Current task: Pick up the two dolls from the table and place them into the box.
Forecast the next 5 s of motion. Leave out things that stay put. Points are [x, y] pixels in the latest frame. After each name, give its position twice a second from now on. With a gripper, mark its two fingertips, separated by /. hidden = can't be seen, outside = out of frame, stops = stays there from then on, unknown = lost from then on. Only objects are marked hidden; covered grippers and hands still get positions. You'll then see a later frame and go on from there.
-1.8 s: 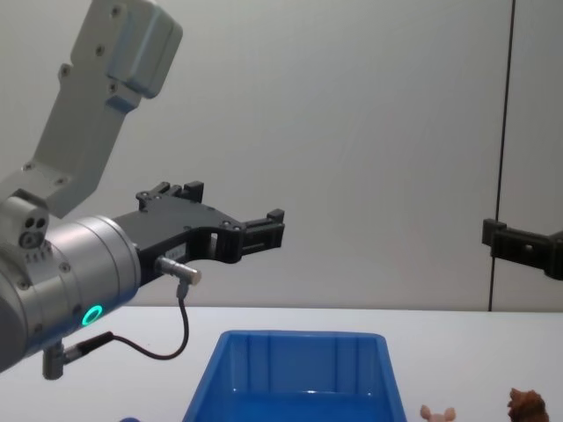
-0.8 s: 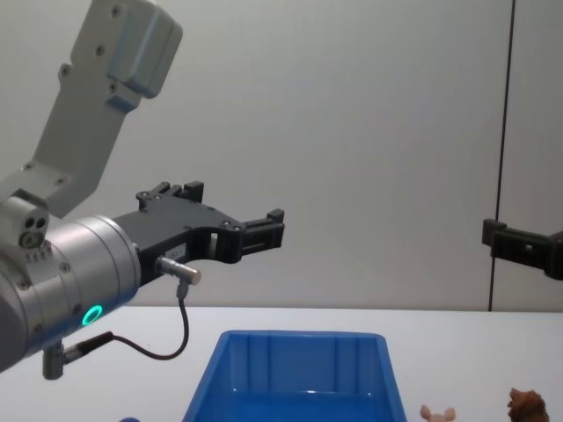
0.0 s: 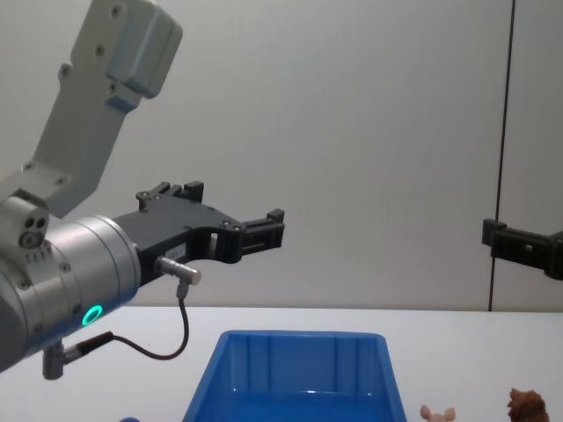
brown toy lion: [529, 408] [529, 408] [529, 408] [529, 408] [529, 408] [528, 407] [522, 391] [486, 345] [405, 320] [306, 364] [254, 405]
robot's right gripper: [484, 235]/[561, 220] [489, 257]/outside [496, 325]/outside [501, 393]/outside outside outside outside [479, 363]/[505, 357] [392, 322]/[415, 316] [311, 334]/[352, 323] [299, 341]/[367, 321]

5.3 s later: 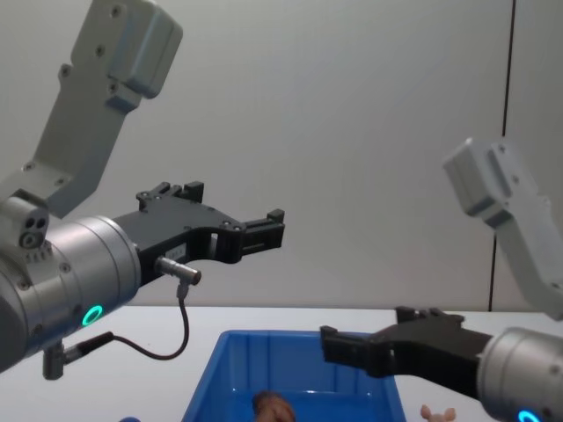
pink toy pig: [437, 416] [437, 416] [437, 416] [437, 416] [437, 416] [434, 416] [438, 412] [427, 370] [369, 368] [288, 409] [272, 418]
robot's right gripper: [324, 342]/[395, 321] [378, 365]/[454, 340] [407, 405]/[486, 378] outside/[499, 420] outside outside outside [423, 395]/[453, 384] [356, 325]/[385, 316] [309, 330]/[365, 314] [331, 320]/[404, 299]

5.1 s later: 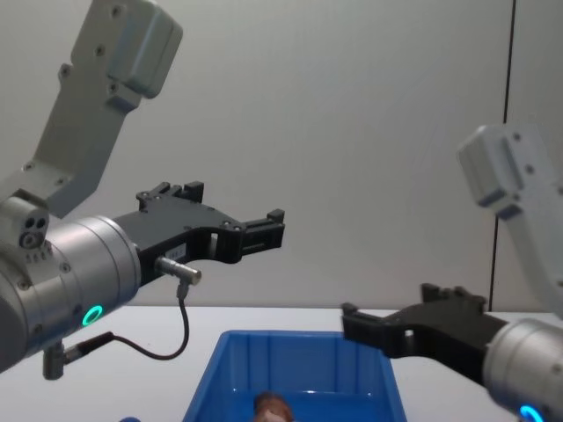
round blue toy: [129, 420] [129, 420] [129, 420] [129, 420] [129, 420] [129, 420] hidden hidden [127, 420] [128, 414] [153, 381]
robot's left gripper: [196, 189]/[271, 215] [196, 189]/[271, 215] [188, 194]/[264, 219] [145, 228]/[220, 248] [101, 292]/[175, 312] [81, 348]/[152, 370] [83, 375]/[151, 398] [89, 400]/[155, 420] [106, 420]/outside [117, 420]/outside [142, 363]/[155, 367]
robot's right gripper: [345, 318]/[419, 297] [418, 325]/[497, 305] [446, 331]/[528, 312] [454, 332]/[537, 314] stops

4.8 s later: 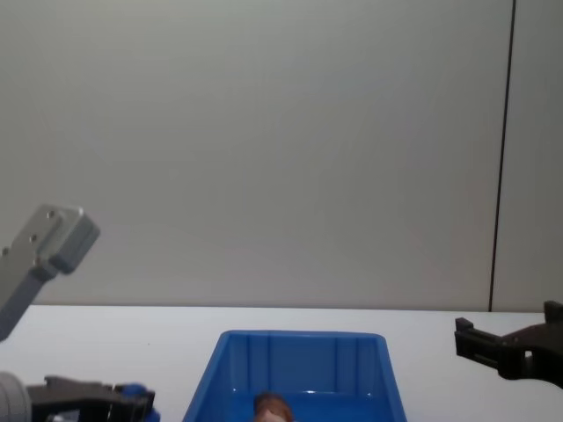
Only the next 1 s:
round blue toy: [136, 406] [179, 344] [240, 351]
robot's left gripper: [128, 393]/[143, 398] [177, 319]/[187, 322] [238, 292]/[251, 297]

